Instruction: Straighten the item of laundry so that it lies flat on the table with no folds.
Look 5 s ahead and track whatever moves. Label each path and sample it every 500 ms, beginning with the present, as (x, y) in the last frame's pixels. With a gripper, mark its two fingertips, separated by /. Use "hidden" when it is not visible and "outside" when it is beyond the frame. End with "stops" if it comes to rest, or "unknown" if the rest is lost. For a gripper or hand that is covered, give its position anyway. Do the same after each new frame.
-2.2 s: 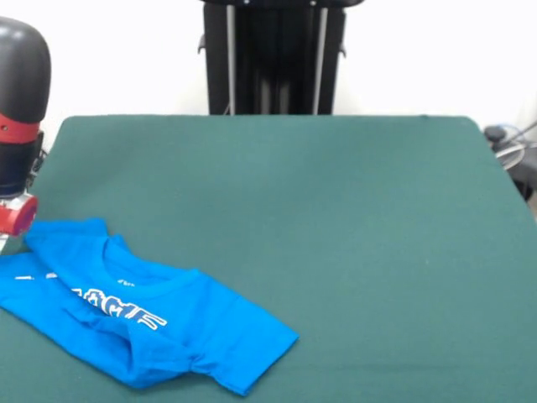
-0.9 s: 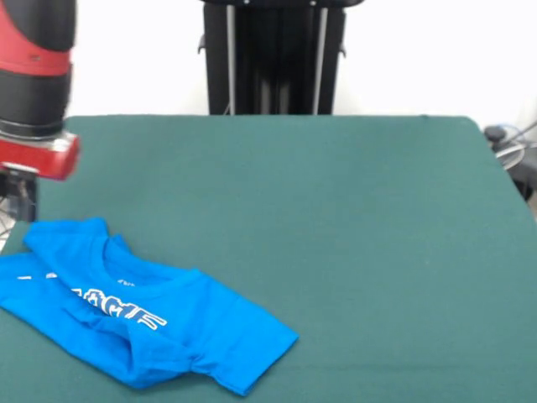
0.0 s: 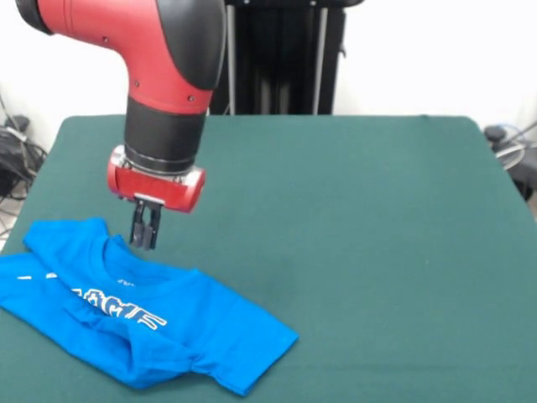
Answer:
gripper: (145, 246)/(145, 246) (119, 252)/(119, 252) (115, 256)/(115, 256) (113, 257)/(113, 257) (111, 256)/(111, 256) (130, 256)/(130, 256) (181, 261)/(181, 261) (230, 269)/(230, 269) (250, 257)/(250, 257) (208, 223)/(208, 223) (143, 184)/(143, 184)

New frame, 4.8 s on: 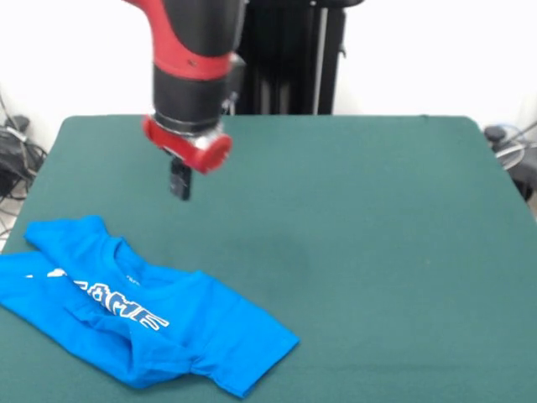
gripper: (176, 194)/(176, 194) (106, 180)/(106, 180) (27, 221)/(27, 221) (18, 284)/(18, 284) (27, 295)/(27, 295) outside outside outside (3, 197)/(3, 197) (45, 209)/(45, 209) (86, 222)/(86, 222)

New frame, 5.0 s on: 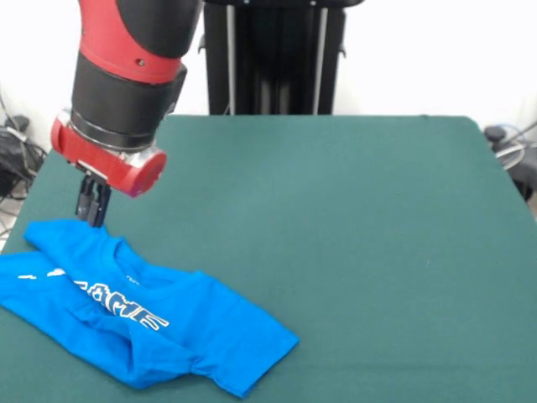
gripper: (88, 222)/(88, 222) (96, 223)/(96, 223) (97, 245)/(97, 245) (103, 256)/(103, 256) (100, 259)/(100, 259) (89, 263)/(89, 263) (63, 272)/(63, 272) (70, 271)/(70, 271) (121, 257)/(121, 257) (184, 241)/(184, 241) (252, 245)/(252, 245)

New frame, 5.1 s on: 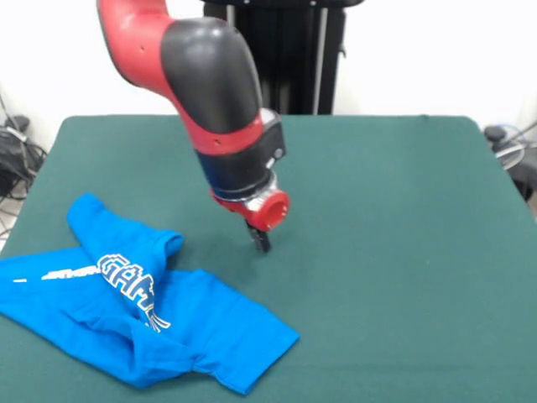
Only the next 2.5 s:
gripper: (262, 248)/(262, 248) (257, 250)/(257, 250) (184, 244)/(184, 244) (129, 238)/(129, 238) (119, 247)/(119, 247) (114, 257)/(114, 257)

